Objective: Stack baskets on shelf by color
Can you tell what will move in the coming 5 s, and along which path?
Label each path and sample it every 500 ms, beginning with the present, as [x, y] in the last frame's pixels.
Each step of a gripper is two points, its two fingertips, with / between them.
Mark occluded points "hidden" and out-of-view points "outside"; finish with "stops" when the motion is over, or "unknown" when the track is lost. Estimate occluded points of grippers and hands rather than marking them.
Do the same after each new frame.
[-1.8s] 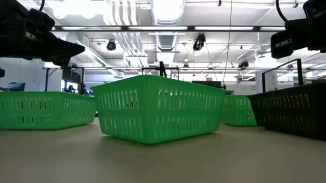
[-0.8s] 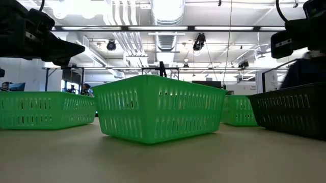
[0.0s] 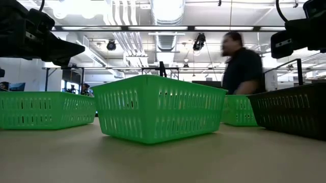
robot's right gripper: [287, 36]/[287, 36] [287, 36]/[287, 36] [287, 36]/[287, 36] [280, 40]/[280, 40] [258, 27]/[258, 27] [209, 52]/[208, 55] [199, 91]/[194, 92] [198, 106]/[198, 106] [209, 50]/[209, 50] [198, 86]/[198, 86] [193, 94]/[193, 94]

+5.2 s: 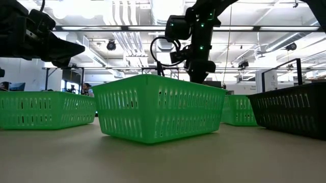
black plastic basket: [294, 110] [294, 110] [294, 110] [294, 110] [294, 110] [294, 110] [294, 110] [261, 27] [230, 55] [226, 87] [226, 95]
robot's right gripper: [193, 94]/[193, 94] [191, 94]/[190, 93] [191, 92]/[190, 90] [204, 69]/[204, 68] [279, 30]/[270, 40] outside outside outside [233, 61]/[233, 61] [229, 88]/[229, 88] [229, 91]/[228, 90]

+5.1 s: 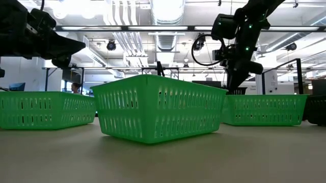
green plastic basket: [46, 110] [46, 110] [46, 110] [46, 110] [49, 110] [66, 93] [110, 25] [128, 4] [139, 6] [159, 15] [187, 28]
robot's left gripper: [84, 51]/[84, 51] [88, 36]/[88, 36] [107, 31]/[107, 31] [72, 33]/[72, 33] [40, 98]/[26, 104] [64, 104]/[64, 104] [49, 5]/[49, 5] outside outside outside outside
robot's right gripper: [229, 91]/[228, 90] [225, 72]/[224, 72] [228, 59]/[228, 59] [257, 72]/[256, 72] [322, 28]/[316, 29] [302, 47]/[299, 47] [266, 14]/[251, 8] outside [189, 12]/outside [200, 35]/[200, 35] [219, 42]/[219, 42]

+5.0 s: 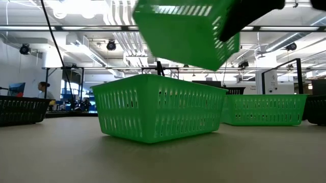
green plastic basket: [187, 28] [230, 9] [252, 25] [255, 53] [258, 75] [262, 86] [266, 95] stops
robot's left gripper: outside [86, 44]/[80, 43] [91, 61]/[87, 60] [93, 60]/[89, 59] [93, 60]/[90, 58] [93, 60]/[90, 58] [93, 60]/[90, 58] [93, 60]/[90, 58] [92, 61]/[88, 59] [92, 61]/[88, 59] [100, 51]/[95, 47]
robot's right gripper: [219, 42]/[219, 42] [242, 6]/[241, 6] [255, 29]/[255, 29] [256, 57]/[256, 57] [259, 77]/[259, 77] [265, 89]/[265, 89] [268, 95]/[266, 94] [265, 85]/[263, 85] [266, 86]/[265, 86] [273, 85]/[270, 84] [263, 58]/[262, 59]

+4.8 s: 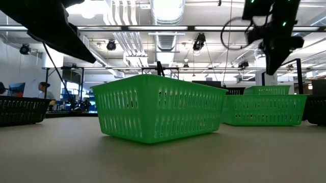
yellow plastic basket: hidden hidden hidden hidden hidden hidden hidden [64, 32] [190, 38] [181, 66] [181, 71]
robot's left gripper: [93, 60]/[89, 56] [116, 15]/[108, 10] [83, 16]/[63, 8] outside outside outside outside outside [187, 32]/[187, 32] [180, 62]/[180, 62] [179, 70]/[179, 70]
robot's right gripper: [269, 72]/[268, 72] [257, 43]/[256, 43] [305, 26]/[301, 28] [307, 54]/[303, 54] [286, 50]/[283, 50] [286, 53]/[283, 52] [315, 45]/[311, 44] outside outside outside outside

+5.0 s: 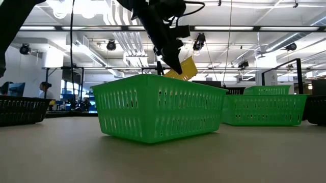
black plastic basket: [318, 110] [318, 110] [318, 110] [318, 110] [318, 110] [318, 110] [316, 110] [289, 98] [245, 78] [227, 73] [226, 78]
green plastic basket: [262, 110] [262, 110] [262, 110] [262, 110] [262, 110] [262, 110] [262, 110] [260, 110] [257, 110] stops
robot's left gripper: [179, 70]/[179, 70] [179, 74]/[179, 75] [181, 69]/[183, 70] [173, 27]/[175, 28] [137, 32]/[136, 29] [132, 42]/[130, 38] [133, 42]/[131, 38] [134, 40]/[132, 36] stops
robot's right gripper: outside outside outside outside outside outside outside [315, 30]/[315, 30] [227, 49]/[227, 49] [218, 68]/[218, 68] [220, 76]/[220, 76]

